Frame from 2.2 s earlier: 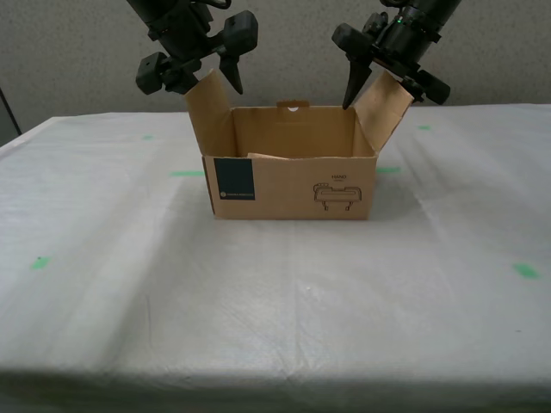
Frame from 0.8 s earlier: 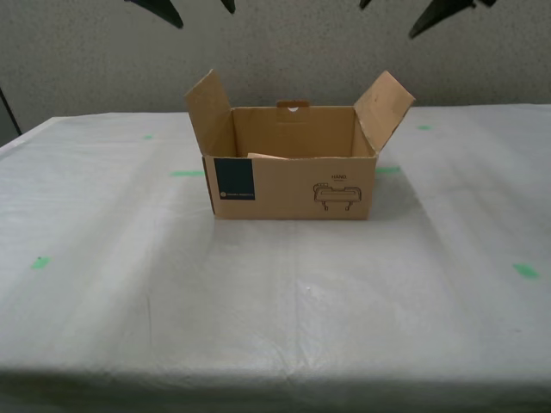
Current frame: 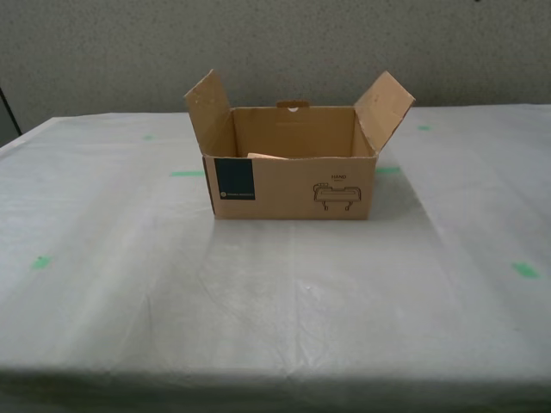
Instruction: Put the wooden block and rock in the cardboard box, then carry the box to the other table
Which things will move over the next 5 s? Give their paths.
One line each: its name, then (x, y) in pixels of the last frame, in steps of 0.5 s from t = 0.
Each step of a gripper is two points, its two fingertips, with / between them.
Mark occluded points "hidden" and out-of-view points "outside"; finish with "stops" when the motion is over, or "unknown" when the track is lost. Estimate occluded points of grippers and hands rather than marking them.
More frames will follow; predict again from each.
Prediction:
left gripper: outside (131, 54)/(190, 43) (137, 68)/(195, 59) stops
right gripper: outside (425, 33)/(479, 60) (420, 59)/(473, 83) (418, 52)/(470, 77) stops

